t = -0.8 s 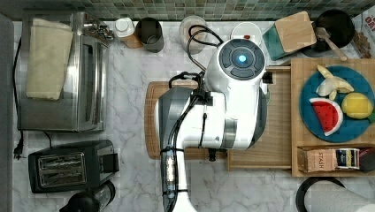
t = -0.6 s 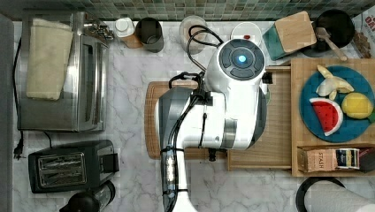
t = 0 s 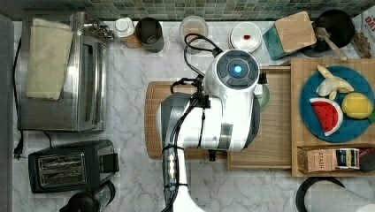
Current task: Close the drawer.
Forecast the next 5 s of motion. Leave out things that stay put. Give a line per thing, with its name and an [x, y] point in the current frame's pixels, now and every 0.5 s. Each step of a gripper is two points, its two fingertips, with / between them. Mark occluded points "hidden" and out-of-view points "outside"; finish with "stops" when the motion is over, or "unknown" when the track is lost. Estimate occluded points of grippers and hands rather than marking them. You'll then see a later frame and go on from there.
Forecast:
wooden drawer with black handle: [258, 117] [258, 117] [258, 117] [258, 117] [258, 117] [258, 117] [258, 117] [260, 117] [268, 117] [285, 117] [306, 117]
small green bowl: [254, 95] [254, 95] [254, 95] [254, 95] [254, 95] [254, 95] [254, 95] [255, 95] [263, 95] [281, 95] [291, 95]
gripper: [214, 98]/[209, 94] [201, 103]/[197, 101] [185, 102]/[180, 101] [190, 108]/[186, 108] [185, 106]/[180, 106] [185, 118]/[181, 118] [190, 124]/[186, 125] [197, 117]/[192, 119] [216, 116]/[212, 117] [232, 118]/[228, 119] [256, 119]/[251, 119]

